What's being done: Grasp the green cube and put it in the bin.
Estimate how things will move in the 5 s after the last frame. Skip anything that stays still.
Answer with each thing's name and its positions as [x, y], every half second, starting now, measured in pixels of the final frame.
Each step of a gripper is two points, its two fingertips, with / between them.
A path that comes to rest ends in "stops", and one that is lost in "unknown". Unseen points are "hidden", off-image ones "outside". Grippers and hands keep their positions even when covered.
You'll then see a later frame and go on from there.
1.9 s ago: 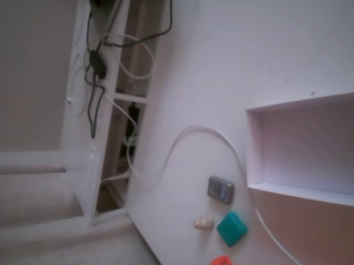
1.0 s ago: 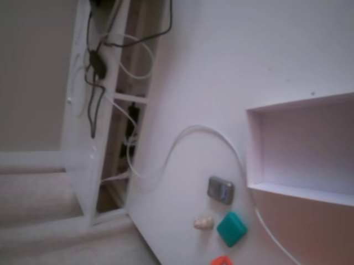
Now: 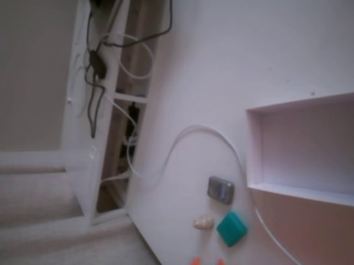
green cube: [232, 229] [232, 229] [232, 229] [232, 229] [232, 229] [230, 226] [229, 225] [228, 224] [228, 224] [228, 224] [187, 213]
orange gripper: [199, 258]/[220, 260] [169, 248]/[193, 264] [186, 227]/[212, 252] [194, 224]/[219, 251] [209, 216]/[233, 241] [206, 216]/[231, 238] [210, 218]/[236, 239] [214, 212]/[241, 231] [219, 213]/[242, 230] [218, 214]/[241, 231] [175, 204]/[199, 217]

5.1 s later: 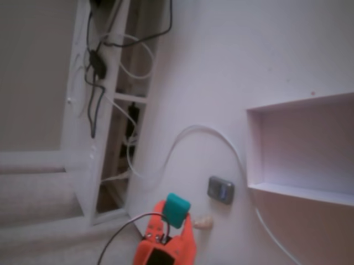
green cube: [176, 210] [240, 160] [289, 142] [309, 135] stops
orange gripper: [165, 202]/[189, 214] [225, 146]/[253, 166] [251, 139]/[286, 170] [195, 170]/[234, 194] [128, 235]/[172, 240] [170, 259]/[201, 260] [204, 258]/[215, 259] [217, 258]/[221, 258] stops

